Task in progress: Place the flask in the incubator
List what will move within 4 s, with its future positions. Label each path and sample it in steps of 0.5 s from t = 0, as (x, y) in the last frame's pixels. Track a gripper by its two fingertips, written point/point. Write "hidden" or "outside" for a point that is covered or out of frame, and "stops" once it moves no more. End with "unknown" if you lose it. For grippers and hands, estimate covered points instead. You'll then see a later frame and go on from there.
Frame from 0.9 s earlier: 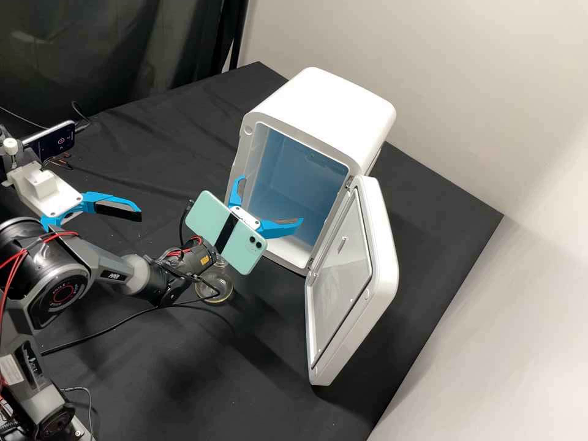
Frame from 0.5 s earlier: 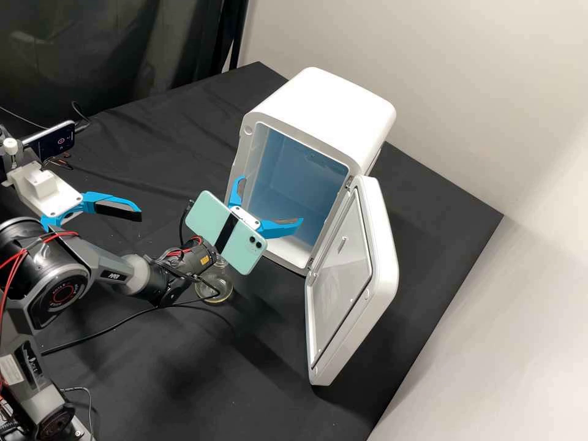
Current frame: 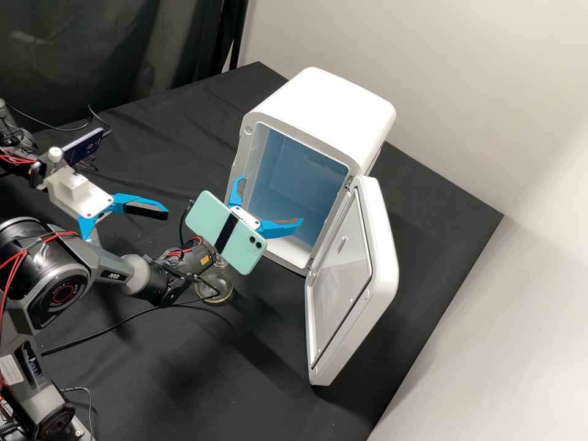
robot's left gripper: (105, 254)/(162, 208) (129, 238)/(173, 195) (143, 227)/(180, 185) (147, 232)/(181, 190) (139, 240)/(178, 198) (131, 247)/(174, 203) (119, 254)/(166, 209) stops

